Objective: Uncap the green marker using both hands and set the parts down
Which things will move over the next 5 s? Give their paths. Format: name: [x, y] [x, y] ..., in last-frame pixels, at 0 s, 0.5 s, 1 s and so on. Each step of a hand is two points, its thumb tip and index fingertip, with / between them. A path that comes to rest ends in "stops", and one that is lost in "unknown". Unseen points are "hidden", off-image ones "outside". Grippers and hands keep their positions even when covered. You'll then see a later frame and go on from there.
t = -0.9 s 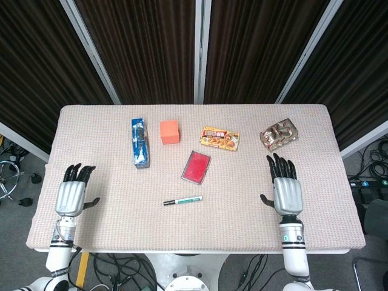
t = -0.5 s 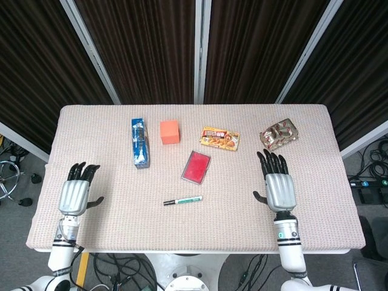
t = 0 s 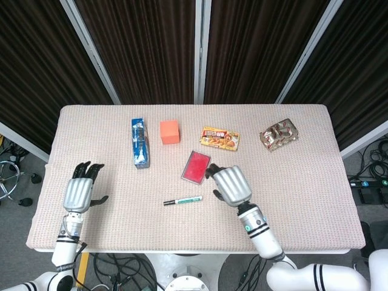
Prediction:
green marker body: [187, 200] [187, 200] [187, 200] [187, 200] [187, 200] [187, 201] [189, 199] [197, 178] [200, 163] [195, 162] [190, 162]
black marker cap: [169, 202] [169, 202] [169, 202] [169, 202] [169, 202] [170, 205] [172, 205] [179, 181] [181, 164] [176, 163] [171, 163]
left robot hand: [108, 196]/[104, 165] [107, 199]/[103, 167] [106, 200]/[103, 169] [107, 202]/[103, 170] [107, 202]/[104, 171] [107, 202]/[104, 172] [108, 203]/[105, 173] [113, 192]/[109, 163] [140, 178]/[138, 152] [159, 169]/[158, 150] [167, 172]/[166, 158]
right robot hand: [214, 191]/[206, 177] [198, 195]/[193, 188] [195, 199]/[189, 189] [192, 200]/[186, 189] [192, 202]/[185, 190] [191, 202]/[184, 190] [192, 200]/[186, 188] [202, 181]/[199, 167] [206, 167]/[203, 152] [201, 165]/[198, 150] [195, 165]/[192, 150]

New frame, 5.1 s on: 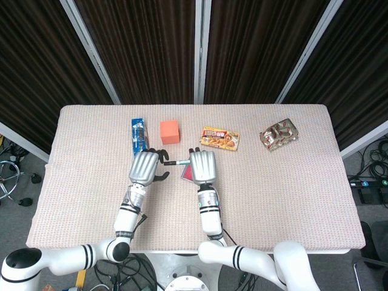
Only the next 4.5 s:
green marker body: [189, 162] [187, 163] [186, 164] [186, 164] [186, 164] [195, 161] [211, 176] [215, 192] stops
black marker cap: [170, 163] [168, 164] [167, 165] [167, 166] [167, 165] [159, 165] [149, 181] [152, 196] stops
left robot hand: [169, 173]/[168, 159] [167, 173]/[166, 162] [167, 171]/[166, 163] [166, 170]/[164, 164] [166, 168]/[164, 163] [158, 169]/[156, 163] [148, 184]/[145, 179] [149, 199]/[147, 190] [124, 194]/[119, 174] [98, 196]/[89, 169]
right robot hand: [193, 165]/[190, 150] [191, 166]/[188, 151] [191, 167]/[188, 152] [190, 167]/[187, 152] [191, 167]/[188, 152] [201, 164]/[198, 150] [219, 179]/[215, 167] [222, 194]/[218, 180] [240, 198]/[240, 168] [264, 199]/[270, 161]

